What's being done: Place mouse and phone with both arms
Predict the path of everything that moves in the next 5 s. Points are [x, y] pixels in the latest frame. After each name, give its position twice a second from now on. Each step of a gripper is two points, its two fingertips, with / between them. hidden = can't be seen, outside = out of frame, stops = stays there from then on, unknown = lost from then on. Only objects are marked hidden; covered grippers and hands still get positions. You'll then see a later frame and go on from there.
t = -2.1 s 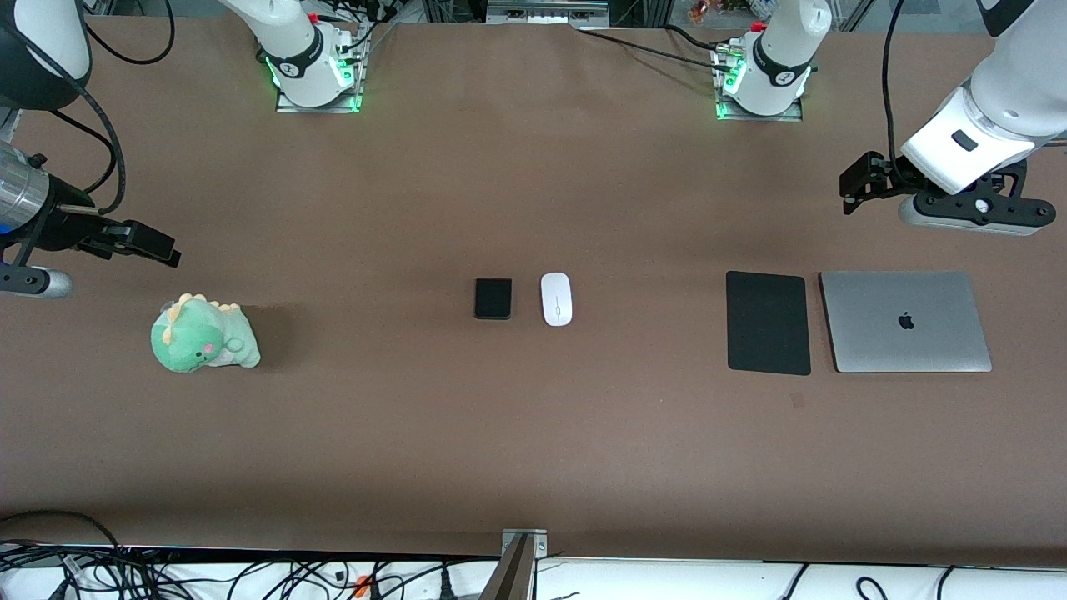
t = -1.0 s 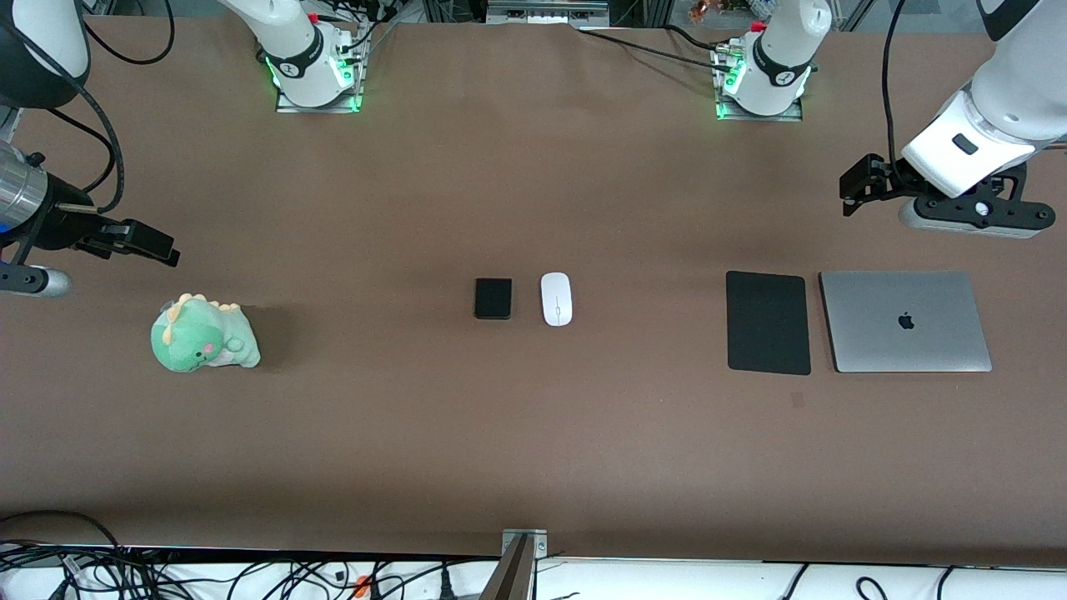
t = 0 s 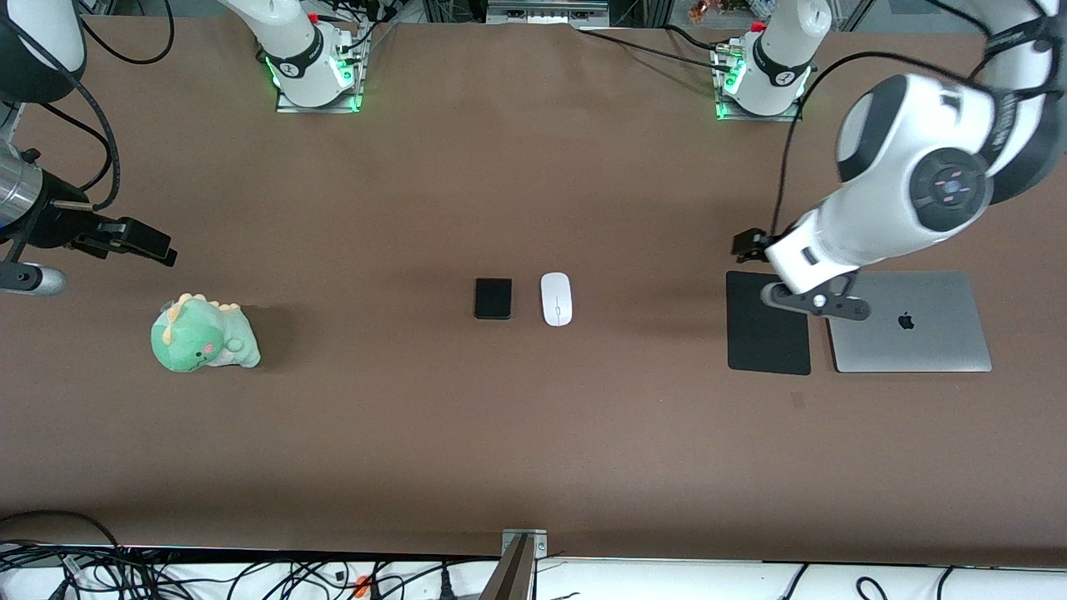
white computer mouse: [557, 298] [557, 298] [557, 298] [557, 298] [562, 299] [633, 301] [703, 304] [774, 307] [782, 315] [774, 320] [771, 322]
robot's left gripper: [740, 256]/[795, 268] [614, 274]/[666, 278] [536, 280]/[581, 284] [535, 285]/[578, 290] [534, 293]/[576, 295] [543, 302]/[570, 303] [634, 299]/[666, 297] [757, 313]/[790, 314] [770, 319]/[801, 321] [758, 320]/[786, 322] [756, 323]/[783, 325]
robot's right gripper: [110, 253]/[171, 260] [110, 253]/[171, 260] [110, 252]/[171, 259] [110, 252]/[171, 259] [110, 252]/[171, 259] [111, 252]/[172, 259] [132, 253]/[193, 257] [172, 247]/[233, 249] [222, 251]/[282, 251] [322, 265]/[376, 271] [413, 288]/[462, 297]

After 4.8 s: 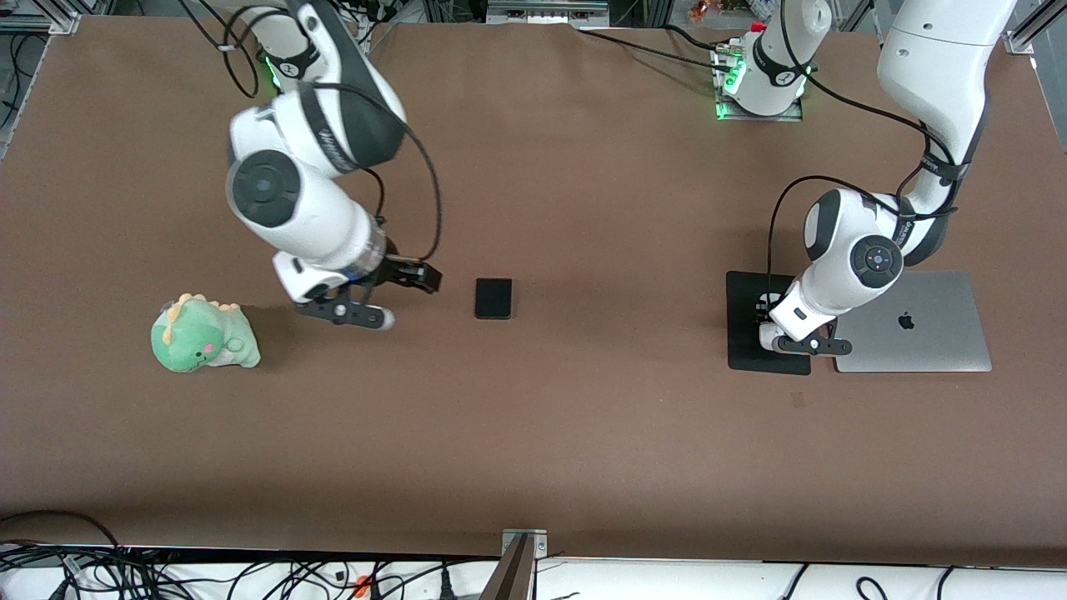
small black phone: [493, 298] [493, 298] [493, 298] [493, 298] [493, 298] [493, 298] [493, 298] [461, 311] [407, 332] [331, 335] [310, 329]
robot's left gripper: [757, 322]/[784, 324] [751, 323]/[791, 325] [772, 321]/[820, 324] [818, 297]/[875, 304] [869, 262]/[933, 267] [897, 228]/[966, 231] [882, 208]/[950, 211] [880, 206]/[948, 210] [884, 201]/[953, 206] [885, 204]/[953, 208] [867, 207]/[934, 213]
robot's right gripper: [379, 279]/[430, 288] [449, 296]/[495, 304] [467, 293]/[510, 297] [467, 294]/[509, 296] [469, 297]/[511, 299] [473, 298]/[513, 299] [476, 299]/[510, 300] [469, 301]/[504, 302] [395, 330]/[432, 327] [298, 336]/[336, 334] [289, 331]/[324, 328]

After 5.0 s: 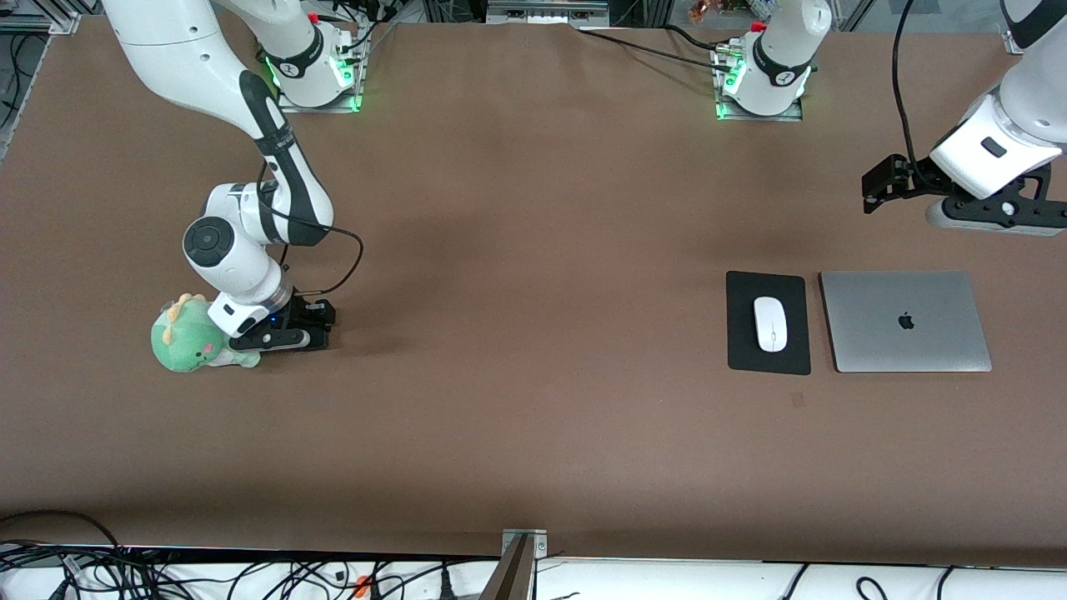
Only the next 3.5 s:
robot's right gripper: [290, 331]/[326, 328] [287, 331]/[323, 329] [284, 332]/[327, 330] [260, 325]/[305, 323] [181, 288]/[231, 286] [100, 241]/[160, 238] [66, 227]/[133, 224] [64, 241]/[132, 238]

